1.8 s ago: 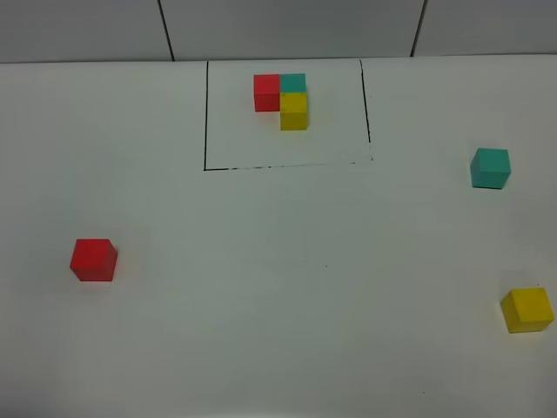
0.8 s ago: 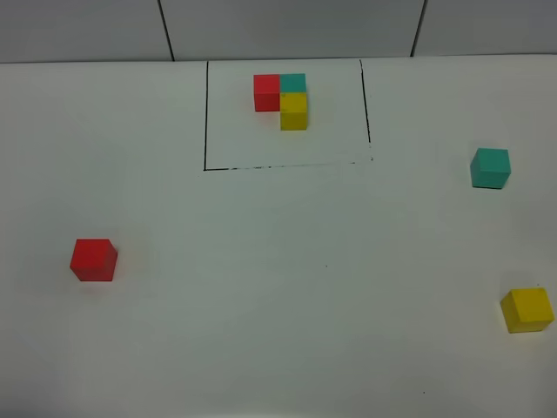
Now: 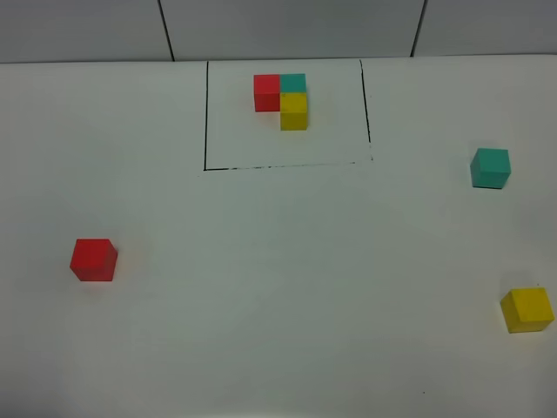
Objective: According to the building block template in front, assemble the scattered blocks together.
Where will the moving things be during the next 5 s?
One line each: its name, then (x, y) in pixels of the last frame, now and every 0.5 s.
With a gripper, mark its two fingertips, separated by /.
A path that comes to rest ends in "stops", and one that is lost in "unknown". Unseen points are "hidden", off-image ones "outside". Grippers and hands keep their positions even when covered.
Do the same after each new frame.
red cube: (94, 259) (94, 259) (94, 259) (94, 259) (94, 259) (94, 259) (94, 259) hidden hidden hidden (248, 195)
left gripper: outside (7, 305)/(0, 308) (41, 284)/(0, 287) (79, 267)/(4, 268) (98, 266)/(19, 269) (114, 269)/(38, 274) (126, 267)/(59, 268) (132, 260)/(81, 256) (139, 253)/(103, 244) (178, 238)/(159, 217) (248, 220)/(243, 187)

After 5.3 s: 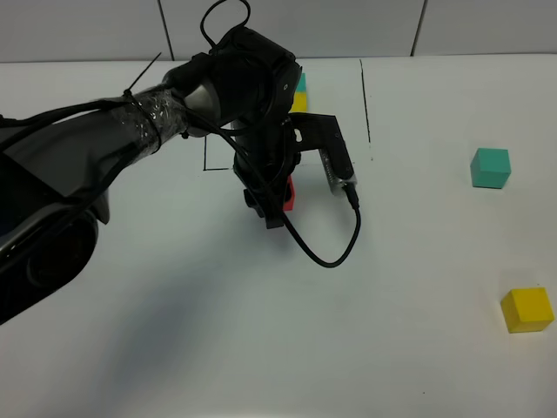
red cube: (279, 192) (285, 197) stops
left gripper: (278, 215)/(275, 183) (283, 219)/(282, 187) (285, 219)/(285, 187) (286, 218)/(287, 186) (286, 219)/(287, 185) (286, 219)/(287, 185) (284, 226)/(286, 175) (282, 214)/(280, 157) (237, 167)/(223, 125) outside outside

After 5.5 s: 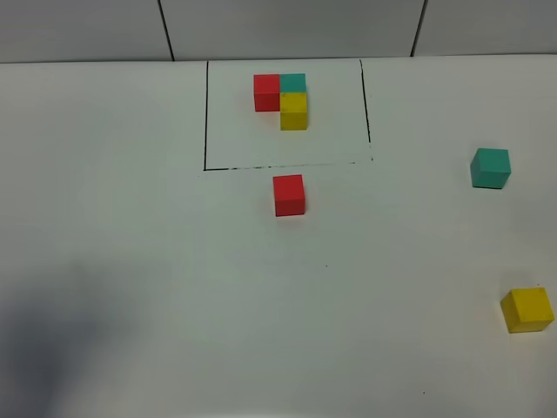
right gripper: outside outside outside outside outside outside outside outside (534, 264)/(555, 272) (475, 186)/(550, 188) (452, 165)/(534, 163)

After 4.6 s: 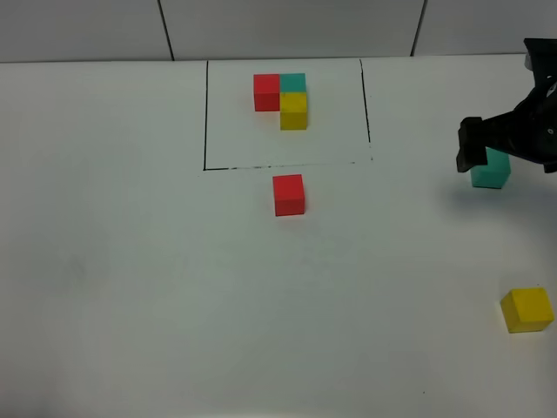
teal cube: (490, 168) (490, 168) (490, 168) (490, 168) (492, 168) (464, 187) (390, 210) (356, 199) (336, 193) (329, 194) (322, 194)
right gripper: (463, 171)/(549, 172) (453, 167)/(534, 165) (456, 178)/(533, 175) (457, 183)/(530, 180) (466, 182)/(520, 178) (448, 203)/(479, 191) (390, 233)/(394, 202) (363, 222)/(361, 190) (344, 215)/(341, 182) (338, 216)/(335, 183) (331, 217)/(328, 184)

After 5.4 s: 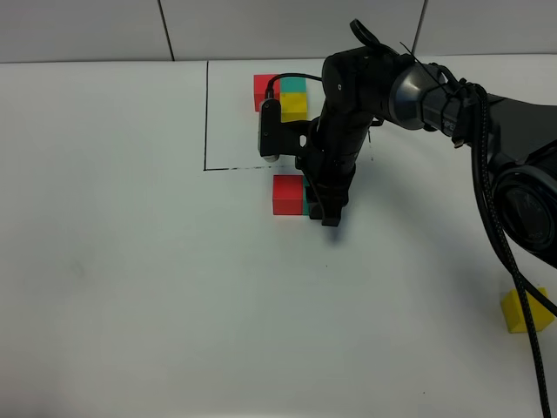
right gripper: (326, 218)/(324, 185) (328, 218)/(324, 185) (329, 219)/(324, 185) (323, 230)/(323, 175) (338, 206)/(336, 155) (405, 238)/(428, 207) (473, 269)/(520, 258) (500, 297)/(555, 294) (498, 320)/(555, 317) (496, 324)/(555, 320) (494, 327)/(555, 324)

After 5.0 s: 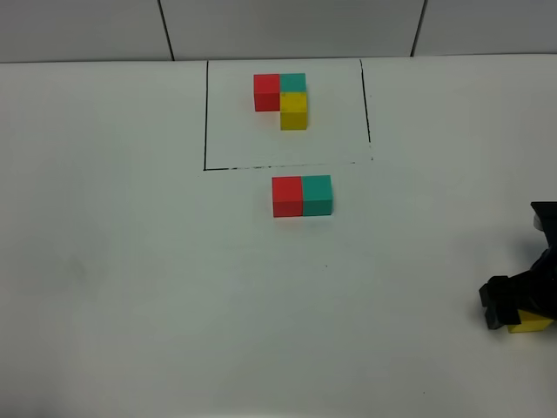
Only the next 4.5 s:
yellow cube: (527, 310) (527, 309) (439, 300) (340, 261) (324, 246) (312, 232) (313, 229) (314, 225) (316, 221) (318, 219)
right gripper: (494, 327)/(555, 324) (506, 329)/(545, 329) (420, 320)/(460, 319) (322, 280)/(358, 278) (305, 264)/(342, 263) (292, 249)/(330, 250) (294, 247)/(331, 248) (296, 244)/(333, 244) (298, 240)/(335, 240) (299, 239)/(336, 238)

